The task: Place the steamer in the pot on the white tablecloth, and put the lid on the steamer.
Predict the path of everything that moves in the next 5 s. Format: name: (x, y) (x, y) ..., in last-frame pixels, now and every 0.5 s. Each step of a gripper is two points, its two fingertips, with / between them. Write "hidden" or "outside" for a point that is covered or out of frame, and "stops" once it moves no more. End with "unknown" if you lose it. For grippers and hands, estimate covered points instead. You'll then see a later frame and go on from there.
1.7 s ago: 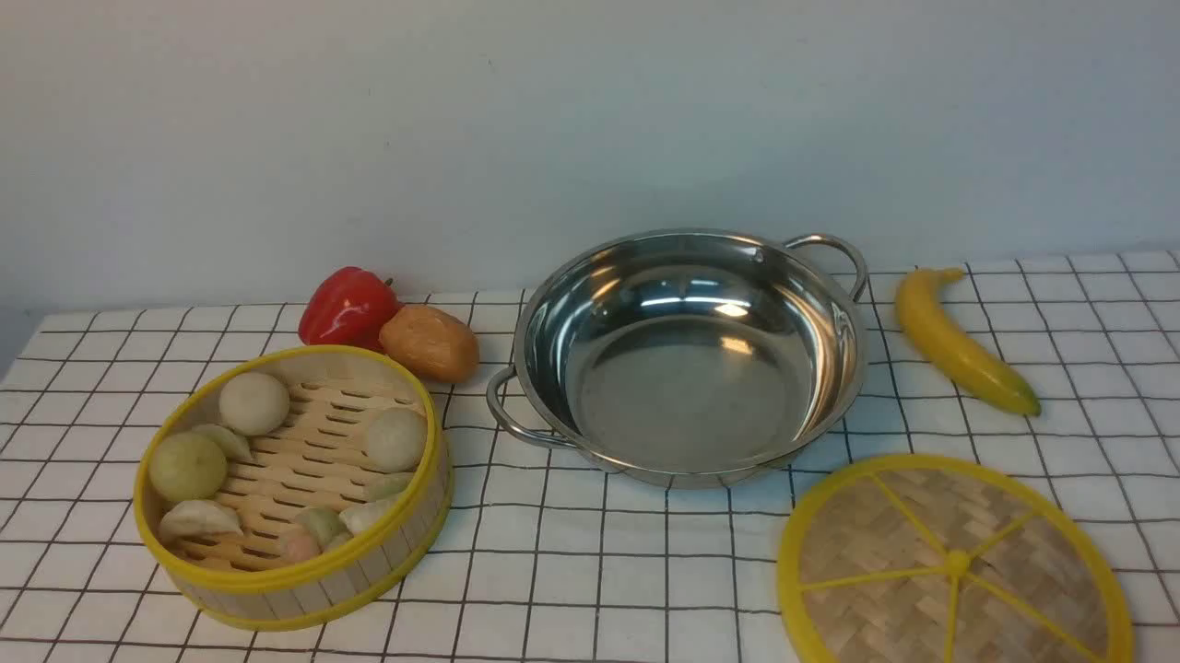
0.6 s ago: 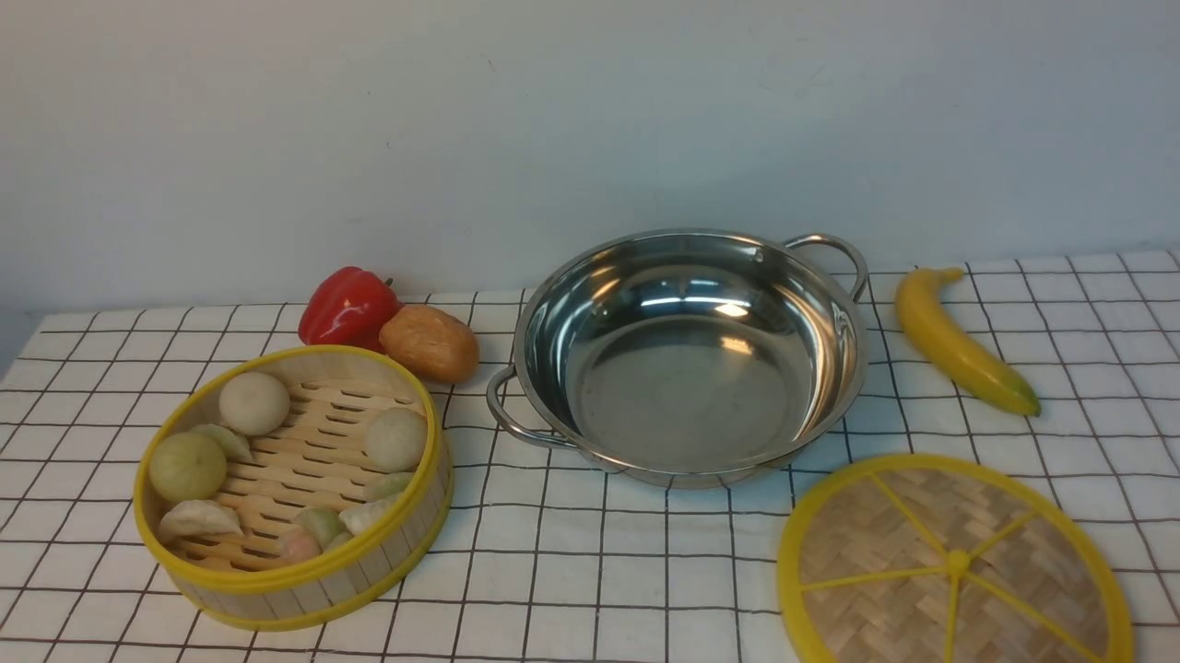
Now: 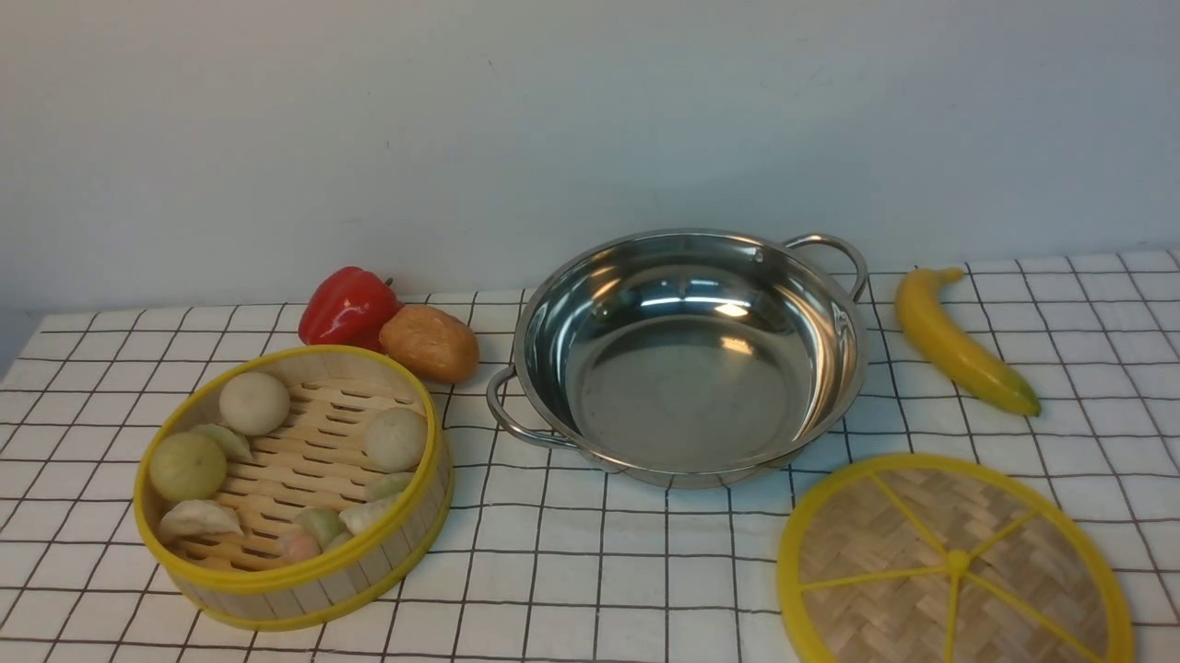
robot's left gripper: outside outside outside outside outside outside (34, 445)/(86, 434) (134, 527)/(177, 516) (79, 510)/(125, 498) (112, 513)/(154, 501) (133, 521)/(167, 510)

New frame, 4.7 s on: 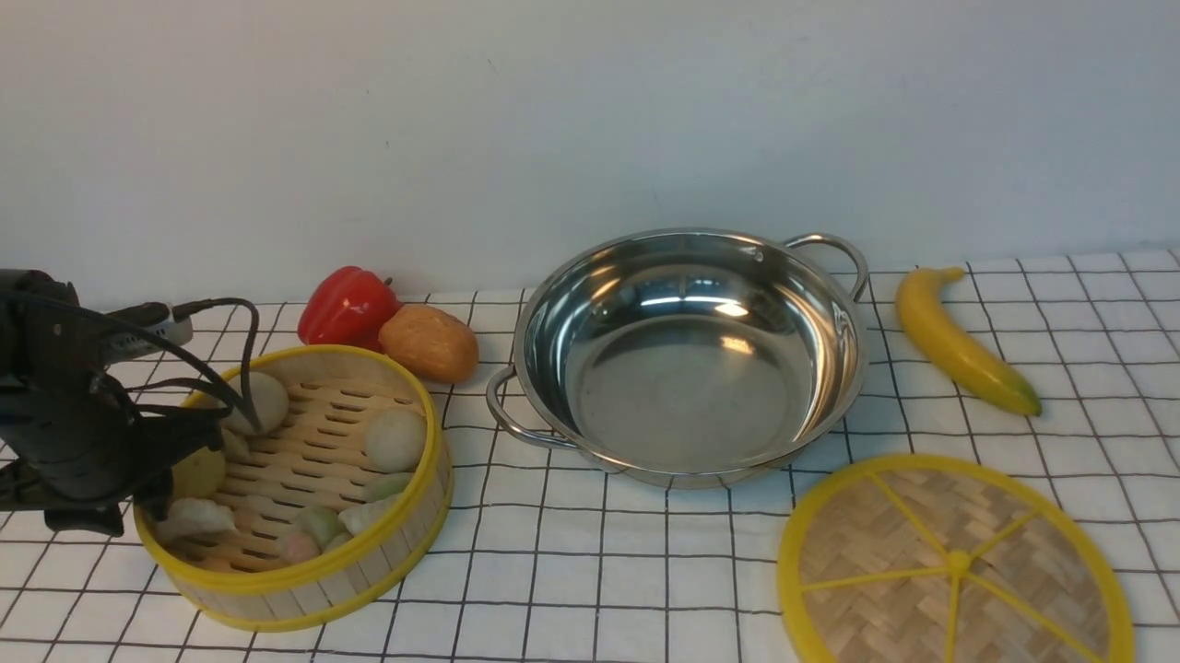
bamboo steamer with dumplings: (293, 486) (287, 490) (282, 495) (234, 513) (181, 536) (182, 497) (293, 333) (592, 287) (702, 315) (696, 331) (689, 347)
robot's left gripper: (122, 519)/(163, 506) (140, 520)/(158, 514) (144, 518)/(154, 515) (76, 545)/(87, 542) outside/(9, 545) (30, 537)/(42, 534) (121, 323)/(132, 321) (446, 256)/(454, 255) (560, 271)/(569, 271) (556, 302)/(564, 302) (561, 323)/(569, 324)

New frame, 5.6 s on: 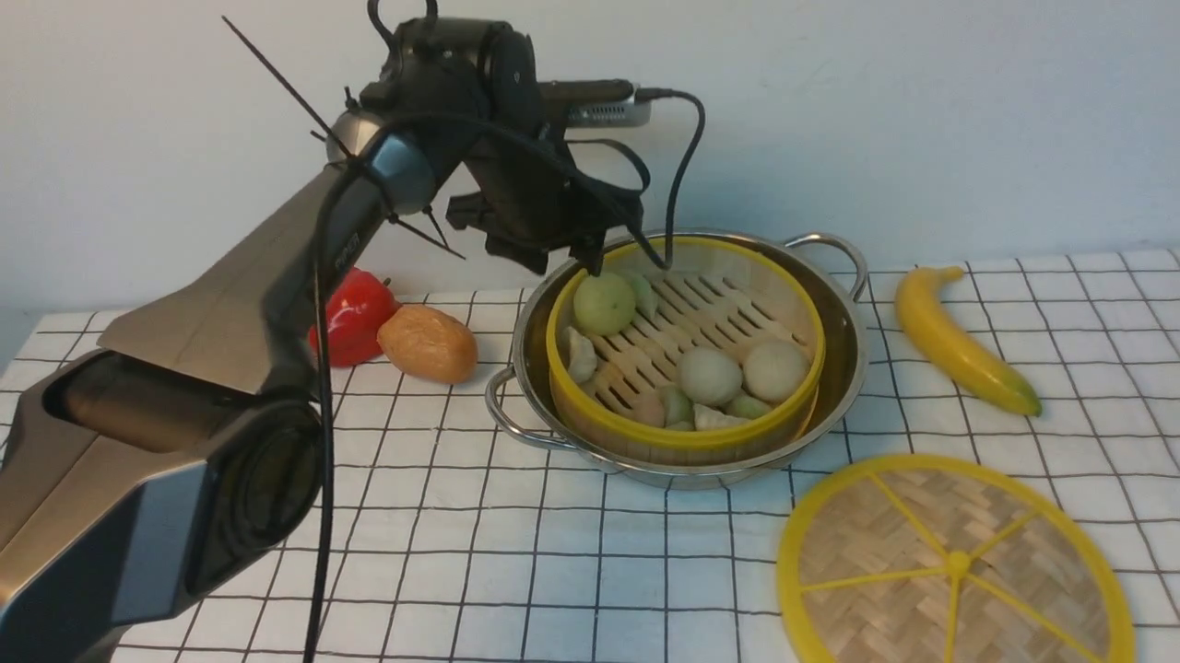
yellow-rimmed woven lid: (953, 576) (953, 576) (953, 576) (953, 576) (953, 576) (954, 575) (955, 573) (885, 502) (798, 414) (711, 325) (711, 319)
robot's left gripper: (550, 264)/(598, 266) outside outside outside outside outside outside outside outside outside outside
robot's right gripper: outside (1102, 461)/(1142, 461) (1005, 543)/(1043, 535) (975, 551)/(1011, 545) (956, 541)/(992, 535) (941, 557)/(975, 551) (944, 563)/(965, 560) (1026, 535)/(1050, 528) (857, 289)/(880, 283) (695, 253)/(716, 247) (709, 279)/(729, 272)

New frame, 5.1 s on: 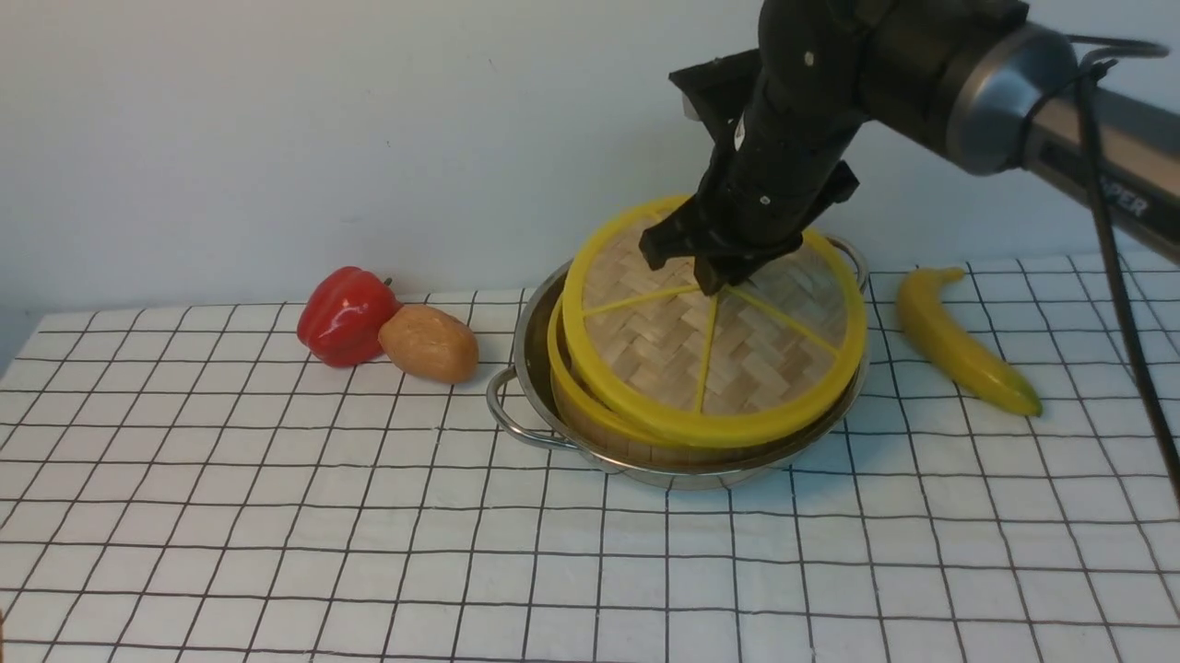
yellow-rimmed woven lid: (714, 320) (706, 326) (695, 325) (691, 332) stops
robot's right gripper: (708, 283)/(729, 276) (703, 292)/(722, 285) (689, 292)/(708, 285) (682, 294)/(700, 285) (673, 292)/(691, 283) (674, 293)/(691, 285) (674, 294)/(691, 286) (661, 310)/(709, 292) (639, 136)/(704, 118) outside (993, 208)/(993, 208)

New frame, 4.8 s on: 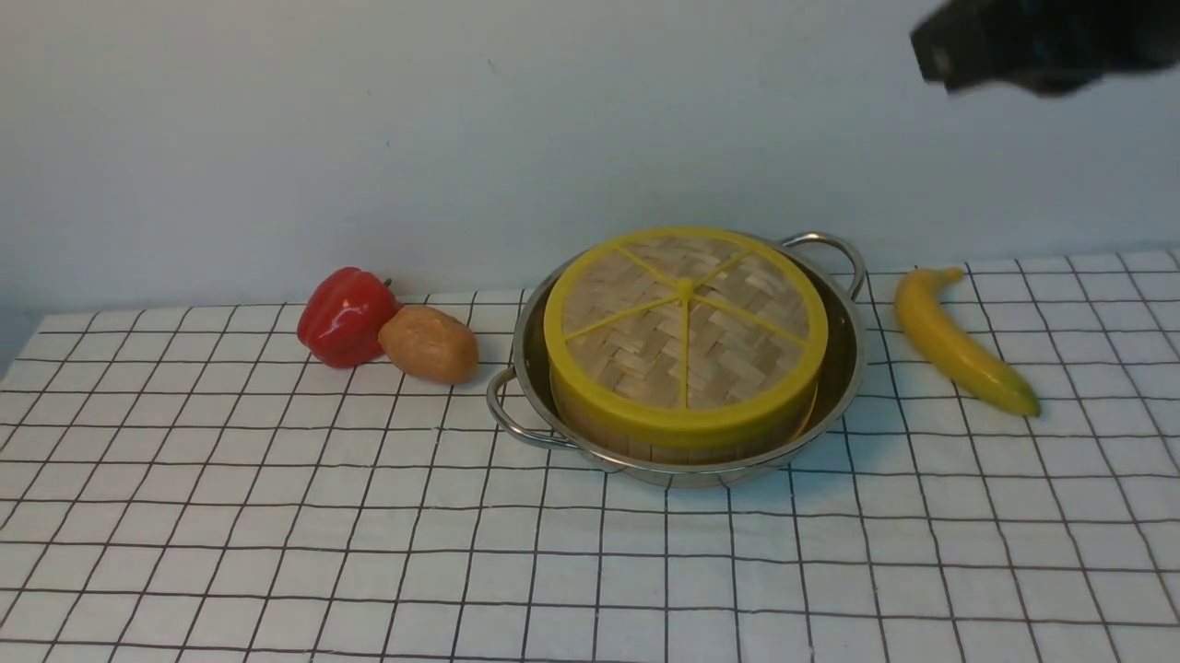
robot's left gripper: outside outside outside outside outside outside outside outside outside/(4, 658) outside outside
robot's right gripper: (957, 55)/(957, 55) (1026, 341)/(1027, 341) (1073, 342)/(1079, 339) outside outside outside outside stops

